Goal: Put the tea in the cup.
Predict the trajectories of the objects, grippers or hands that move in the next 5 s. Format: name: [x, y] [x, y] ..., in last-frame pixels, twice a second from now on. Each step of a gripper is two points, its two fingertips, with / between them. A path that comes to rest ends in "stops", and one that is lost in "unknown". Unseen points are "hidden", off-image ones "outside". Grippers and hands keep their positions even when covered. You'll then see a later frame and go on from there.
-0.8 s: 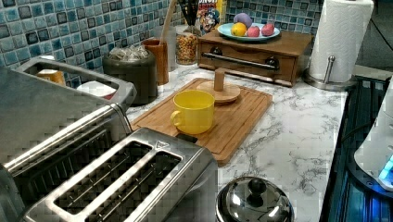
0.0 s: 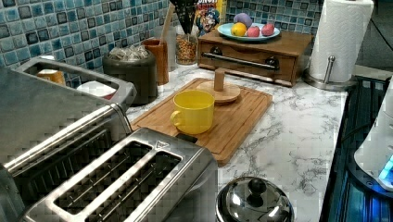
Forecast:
tea bag: [187, 38] [193, 56] [197, 72] [195, 77] [193, 77] hidden hidden hidden hidden hidden hidden
black robot gripper: [186, 34]/[189, 34] [192, 53]/[195, 52] [195, 68]/[199, 67] [193, 74]/[197, 72] [184, 75]/[199, 71] [177, 78]/[205, 70] [180, 82]/[209, 73] [182, 87]/[213, 77] [183, 89]/[215, 77] [182, 87]/[215, 76] [180, 86]/[212, 76]

